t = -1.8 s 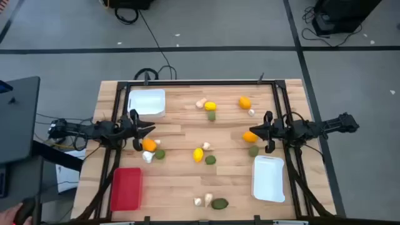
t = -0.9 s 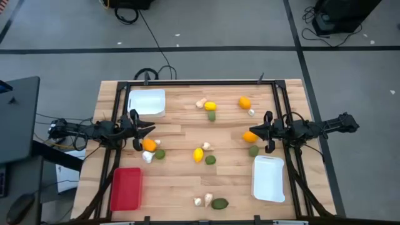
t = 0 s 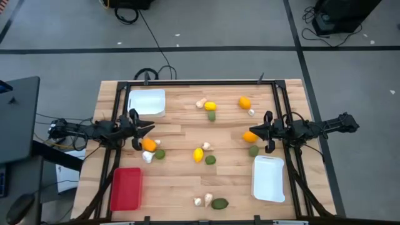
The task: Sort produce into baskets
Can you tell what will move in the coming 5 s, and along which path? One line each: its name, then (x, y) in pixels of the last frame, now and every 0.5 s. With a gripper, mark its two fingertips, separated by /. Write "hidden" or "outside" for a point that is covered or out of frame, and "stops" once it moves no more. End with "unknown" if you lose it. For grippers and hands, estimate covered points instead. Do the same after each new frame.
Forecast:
green lime: (211, 116) (211, 116) (211, 116) (211, 116) (211, 116) (211, 116) (211, 115) (206, 119) (200, 125) (198, 126) (183, 114)
robot's left gripper: (154, 123)/(155, 127) (152, 120)/(152, 124) (158, 116)/(159, 120) (173, 113)/(176, 118) (189, 118)/(191, 124) (191, 118)/(193, 123) (189, 114)/(192, 120) (189, 113)/(192, 118) (193, 119)/(196, 128) (196, 121)/(197, 131) (182, 111)/(184, 115)
robot's right gripper: (249, 129)/(249, 128) (253, 115)/(254, 114) (245, 113)/(248, 108) (233, 115)/(237, 109) (218, 115)/(223, 108) (210, 115)/(216, 109) (207, 119)/(214, 114) (209, 119)/(212, 116) (199, 128)/(201, 123) (197, 130)/(199, 124) (199, 131)/(202, 123)

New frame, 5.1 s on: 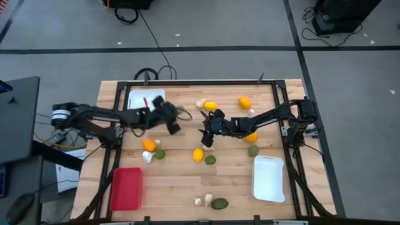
green lime: (179, 111) (155, 104) (139, 102) (137, 103) (136, 104) (136, 104) (136, 104) (136, 104) (136, 104) hidden hidden
robot's left gripper: (176, 107)/(178, 112) (150, 96)/(155, 100) (148, 97)/(156, 102) (164, 129)/(166, 138) (165, 145)/(164, 155) (162, 148)/(161, 160) (167, 141)/(168, 148) (160, 112)/(163, 118) (143, 100)/(148, 105) (141, 96)/(148, 103) (149, 99)/(156, 107)
robot's right gripper: (199, 130)/(203, 123) (199, 130)/(203, 122) (200, 134)/(203, 126) (200, 133)/(204, 125) (200, 134)/(203, 125) (200, 134)/(203, 126) (200, 134)/(203, 126) (201, 134)/(204, 126) (201, 134)/(204, 126) (201, 135)/(204, 127) (210, 150)/(213, 141)

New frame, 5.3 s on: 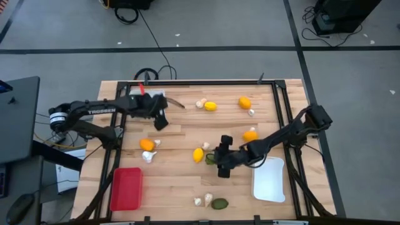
green lime: (211, 160) (211, 160) (211, 160) (208, 162) (203, 161) (200, 157) (196, 143) hidden hidden hidden hidden
robot's left gripper: (157, 109)/(163, 117) (177, 128)/(180, 138) (189, 139)/(191, 150) (195, 150)/(195, 162) (201, 155)/(200, 167) (201, 156)/(200, 164) (194, 140)/(195, 146) (167, 106)/(170, 111) (151, 100)/(156, 104) (151, 99)/(155, 103) (148, 97)/(156, 104)
robot's right gripper: (212, 161)/(213, 151) (210, 165)/(211, 155) (210, 166)/(211, 158) (207, 165)/(208, 159) (202, 163)/(203, 156) (201, 164)/(202, 156) (207, 161)/(210, 151) (208, 165)/(210, 155) (207, 165)/(209, 155) (211, 162)/(213, 153) (227, 158)/(230, 149)

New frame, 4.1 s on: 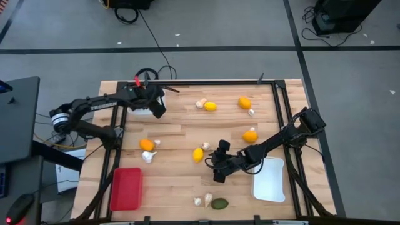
robot's left gripper: (151, 99)/(155, 103) (150, 99)/(155, 103) (149, 97)/(157, 104) (162, 98)/(169, 106) (173, 108)/(178, 117) (178, 116)/(181, 127) (181, 116)/(185, 127) (181, 117)/(185, 127) (181, 117)/(185, 127) (181, 117)/(185, 127) (196, 129)/(198, 140)
robot's right gripper: (207, 165)/(209, 155) (214, 160)/(217, 151) (232, 158)/(235, 148) (247, 149)/(254, 143) (251, 152)/(259, 148) (247, 153)/(255, 150) (246, 150)/(253, 146) (244, 151)/(255, 146) (245, 151)/(252, 148) (245, 152)/(252, 149) (223, 149)/(226, 142)

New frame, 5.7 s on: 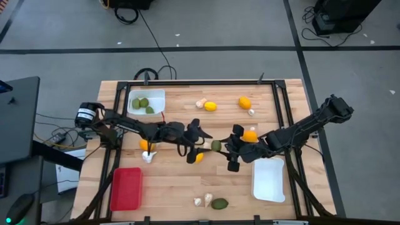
green lime: (216, 146) (215, 145) (208, 140) (195, 127) hidden hidden hidden hidden hidden hidden hidden
dark green avocado: (219, 204) (219, 204) (219, 204) (219, 204) (219, 204) (219, 204) (219, 204) (219, 204) (219, 204) (219, 204) (216, 193)
robot's left gripper: (213, 139)/(212, 151) (213, 140)/(212, 152) (214, 139)/(213, 150) (200, 124)/(201, 132) (160, 97)/(165, 102) (149, 94)/(155, 98) (148, 95)/(157, 101) (159, 100)/(166, 108) (167, 101)/(174, 110) (174, 106)/(179, 117) (179, 116)/(182, 128)
robot's right gripper: (217, 150)/(219, 141) (216, 149)/(218, 140) (215, 149)/(216, 140) (218, 152)/(220, 143) (217, 158)/(219, 149) (210, 163)/(212, 155) (212, 179)/(212, 169) (221, 196)/(219, 184) (221, 202)/(218, 187) (221, 212)/(218, 197) (221, 202)/(219, 194)

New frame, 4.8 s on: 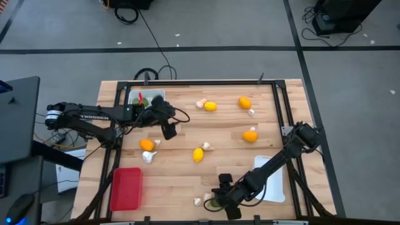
dark green avocado: (218, 202) (212, 179) (204, 158) (198, 149) (196, 148) (182, 126) (159, 109) (154, 105) (154, 105) hidden hidden
robot's left gripper: (175, 110)/(180, 122) (183, 125)/(185, 137) (192, 138)/(192, 151) (195, 142)/(194, 155) (196, 142)/(195, 153) (183, 123)/(185, 132) (156, 101)/(162, 106) (147, 100)/(154, 104) (148, 100)/(158, 107) (161, 98)/(170, 106) (165, 98)/(173, 106)
robot's right gripper: (221, 206)/(219, 195) (216, 186)/(216, 178) (203, 161)/(205, 153) (199, 152)/(201, 144) (196, 153)/(198, 144) (200, 154)/(203, 144) (203, 157)/(206, 147) (202, 156)/(206, 146) (202, 154)/(205, 144) (201, 140)/(205, 130) (201, 127)/(204, 117)

